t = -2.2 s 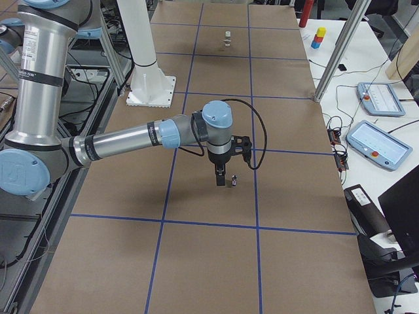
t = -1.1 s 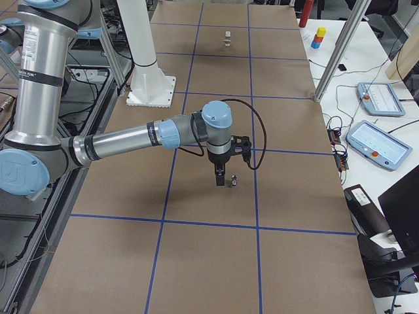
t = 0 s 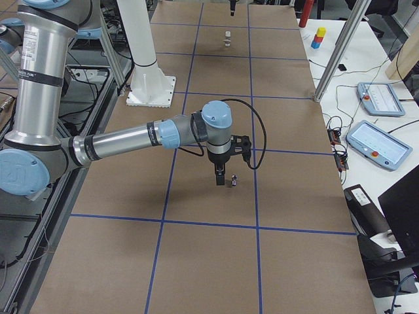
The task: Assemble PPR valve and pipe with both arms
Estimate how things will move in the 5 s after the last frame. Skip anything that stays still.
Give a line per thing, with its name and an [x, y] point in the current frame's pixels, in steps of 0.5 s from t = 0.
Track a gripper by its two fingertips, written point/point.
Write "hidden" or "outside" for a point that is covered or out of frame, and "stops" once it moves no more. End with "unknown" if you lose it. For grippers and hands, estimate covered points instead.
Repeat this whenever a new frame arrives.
white PPR valve: [227, 39] [227, 39] [227, 39] [227, 39] [227, 39] [227, 39] [228, 39] [228, 39] [230, 43] [235, 55] [239, 69]
robot's left gripper: [232, 15]/[231, 20] [233, 24]/[232, 30] [232, 28]/[230, 34] [230, 29]/[229, 36] [229, 31]/[227, 37] [228, 32]/[227, 37] [228, 34]/[227, 37] [228, 34]/[227, 36] [232, 34]/[231, 37] [233, 48]/[233, 51] [239, 64]/[240, 67]

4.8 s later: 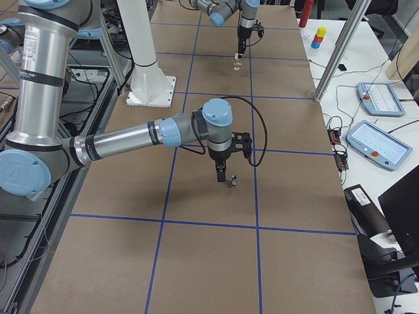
white PPR valve: [238, 61] [241, 77] [242, 83] [241, 86] [239, 87] [238, 88] stops
robot's left gripper: [237, 56]/[238, 59] [240, 71]/[241, 75] [242, 80]/[242, 83] [240, 81]/[241, 85] [239, 82]/[240, 85] [238, 83]/[239, 86] [237, 83]/[238, 87] [237, 83]/[238, 87] [237, 83]/[238, 87] [236, 82]/[238, 88] [234, 70]/[235, 79]

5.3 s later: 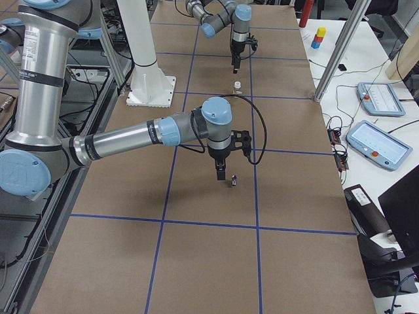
robot's left gripper: [230, 57]/[231, 64] [229, 37]/[227, 44] [231, 27]/[228, 34] stops
robot's right gripper: [220, 157]/[221, 177] [220, 152]/[222, 171] [221, 156]/[222, 174] [224, 161]/[225, 178] [232, 159]/[234, 175] [233, 164]/[236, 179] [234, 168]/[236, 181] [235, 169]/[236, 182] [235, 171]/[236, 183] [235, 175]/[236, 181] [236, 173]/[237, 178]

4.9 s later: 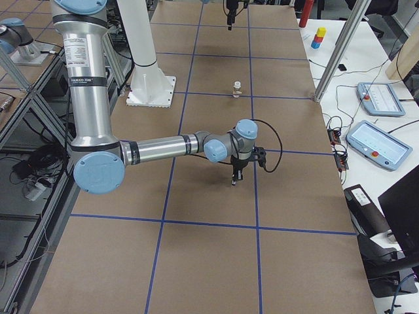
small metal pipe fitting: [234, 180] [243, 159] [247, 133] [242, 108] [236, 83] [234, 75] [235, 76] [236, 77] stops
robot's right gripper: [235, 175]/[236, 180] [244, 157]/[244, 162] [250, 125]/[251, 129] [245, 93]/[245, 97] [237, 72]/[236, 75] [235, 70]/[234, 73] [237, 73]/[236, 75] [237, 74]/[237, 76] stops

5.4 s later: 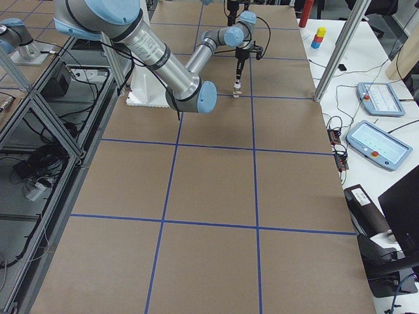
robot's left gripper: [232, 25]/[229, 32] [232, 25]/[229, 32] [232, 25]/[229, 32] [232, 25]/[229, 32] [232, 25]/[229, 32] [232, 25]/[229, 32] [232, 25]/[229, 32] [233, 23]/[229, 30] [235, 14]/[231, 21] [237, 4]/[232, 10] [237, 1]/[233, 6]
robot's right gripper: [239, 77]/[238, 79] [239, 77]/[238, 80] [239, 77]/[239, 80] [238, 78]/[238, 80] [238, 79]/[238, 81] [239, 77]/[237, 82] [240, 72]/[238, 81] [241, 71]/[239, 81] [237, 96]/[236, 109] [239, 133]/[240, 148] [239, 173]/[241, 193]

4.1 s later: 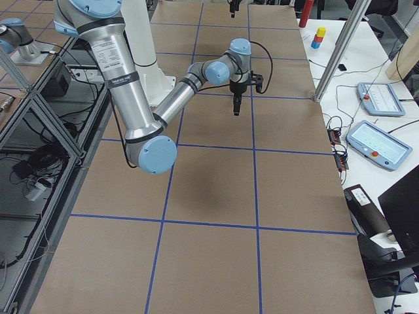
robot's left gripper: [235, 13]/[231, 19] [237, 3]/[232, 9] [236, 1]/[232, 7] [234, 1]/[231, 6] outside/[232, 3] outside/[232, 3] stops
robot's right gripper: [237, 101]/[236, 114] [239, 139]/[241, 155] [239, 176]/[241, 196] [242, 174]/[244, 196] [247, 169]/[248, 190] [240, 172]/[241, 192] [233, 169]/[236, 189] [230, 170]/[231, 190] stops

